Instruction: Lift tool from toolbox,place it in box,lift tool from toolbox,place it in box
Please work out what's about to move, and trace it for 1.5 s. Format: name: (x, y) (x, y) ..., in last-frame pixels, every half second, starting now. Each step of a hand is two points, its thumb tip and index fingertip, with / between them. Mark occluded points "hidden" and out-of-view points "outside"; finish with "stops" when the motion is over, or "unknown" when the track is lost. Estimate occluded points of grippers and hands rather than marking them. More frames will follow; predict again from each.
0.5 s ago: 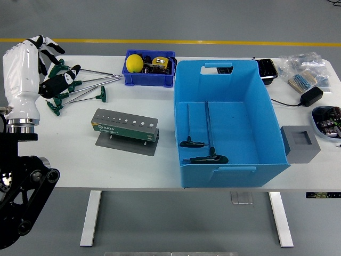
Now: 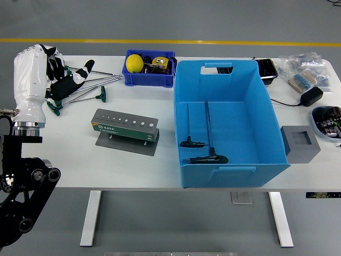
white robot hand: (93, 61)/(61, 71) (92, 63)/(73, 75) (84, 64)/(66, 59) (60, 54)/(27, 35)

